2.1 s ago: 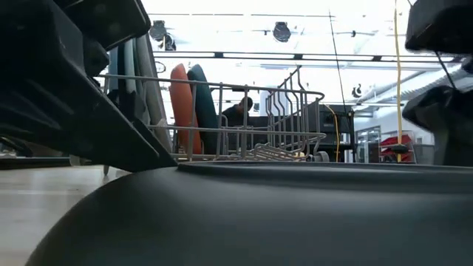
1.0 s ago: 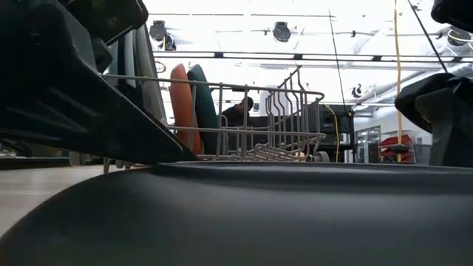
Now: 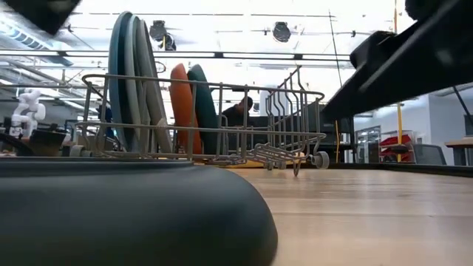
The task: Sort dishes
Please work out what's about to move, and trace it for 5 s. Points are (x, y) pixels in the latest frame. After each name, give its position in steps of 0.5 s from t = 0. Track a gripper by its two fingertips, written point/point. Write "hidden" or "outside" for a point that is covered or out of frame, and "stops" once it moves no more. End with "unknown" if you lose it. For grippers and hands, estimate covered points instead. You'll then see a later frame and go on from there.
black bowl: (92, 220) (92, 220) (92, 220) (87, 220) (77, 219) (69, 219) (68, 219) (73, 220) (78, 220) (76, 220) (72, 220)
robot's right gripper: (361, 97)/(324, 114) (309, 136)/(298, 136) (279, 205)/(279, 193) (243, 197)/(249, 192) (231, 201)/(237, 196) (229, 196)/(232, 196) (225, 187)/(228, 192) (231, 186)/(228, 194) (220, 171)/(217, 183) (223, 170)/(216, 182) (236, 188)/(223, 190)

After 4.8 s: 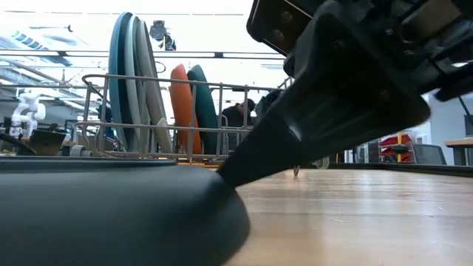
black bowl: (72, 219) (72, 221) (72, 223) (55, 222) (38, 219) stops
robot's right gripper: (227, 178)/(218, 183) (234, 185)/(224, 190) (226, 145)/(210, 166) (223, 144)/(209, 164) (217, 144)/(207, 161) (206, 107)/(199, 140) (165, 43)/(176, 102) (178, 99)/(192, 126) (178, 101)/(194, 126) (176, 102)/(195, 125) (177, 115)/(199, 137)

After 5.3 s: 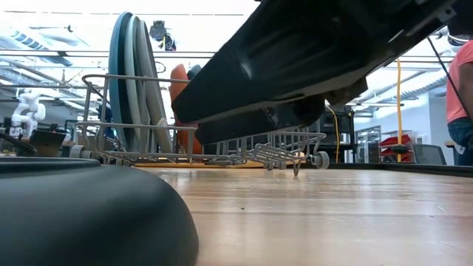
black bowl: (38, 219) (38, 219) (38, 219) (38, 219) (38, 219) (35, 219) (32, 219) (29, 219) (26, 218) stops
robot's right gripper: (173, 110)/(197, 136) (170, 103)/(195, 132) (169, 103)/(196, 132) (168, 102)/(196, 132) (170, 103)/(194, 135) (168, 178)/(198, 175) (155, 186)/(188, 185) (154, 188)/(183, 179) (143, 180)/(168, 172) (138, 176)/(161, 167) (134, 168)/(158, 159)

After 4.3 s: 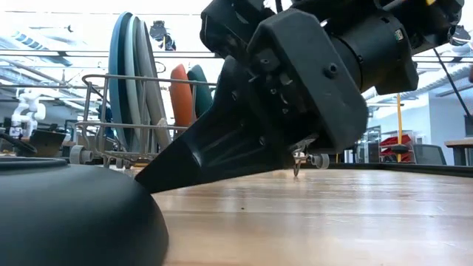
black bowl: (24, 218) (24, 218) (24, 218) (23, 218) (21, 218) (20, 217) (15, 217) (10, 217) (7, 216) (5, 217) (1, 218)
robot's right gripper: (136, 181)/(156, 173) (135, 170)/(159, 164) (134, 167)/(157, 156) (133, 179)/(143, 166) (135, 159)/(144, 156) (140, 175)/(140, 175) (88, 197)/(88, 197) (78, 207)/(78, 207) (73, 212)/(73, 212) (67, 204)/(67, 204) outside

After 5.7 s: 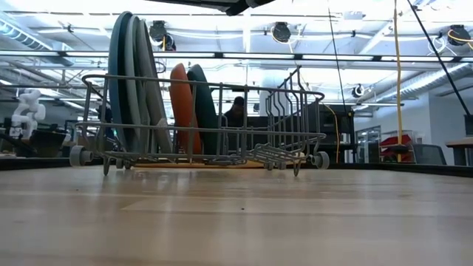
black bowl: hidden hidden hidden hidden hidden hidden hidden hidden hidden (238, 27) (228, 94)
robot's right gripper: outside outside outside outside outside outside outside outside outside outside (221, 45)/(221, 45)

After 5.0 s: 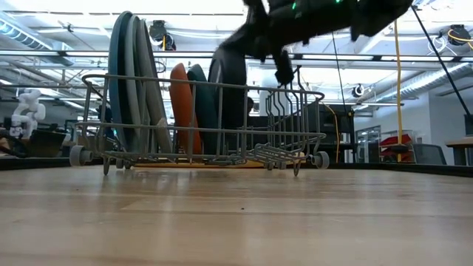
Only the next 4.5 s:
black bowl: (228, 94) (228, 102) (228, 103) (228, 103) (231, 106) (234, 107) (239, 111) (242, 112) (244, 110) (250, 108)
gray wire dish rack: (201, 126) (201, 126) (202, 126) (202, 126) (205, 126) (208, 126) (213, 126) (213, 126) (213, 125) (218, 122)
orange bowl: (186, 110) (186, 110) (186, 110) (186, 110) (188, 110) (190, 111) (194, 111) (194, 111) (194, 110) (198, 107)
dark teal bowl: (203, 110) (203, 110) (204, 110) (205, 110) (206, 111) (208, 111) (213, 112) (213, 112) (214, 111) (220, 108)
robot's right gripper: (221, 45)/(221, 45) (221, 64)/(221, 64) (217, 78)/(224, 86) (211, 61)/(223, 76) (225, 82)/(226, 83) (232, 97)/(232, 98) (241, 113)/(242, 114) (230, 111)/(241, 118) (221, 83)/(241, 99) (231, 66)/(250, 86)

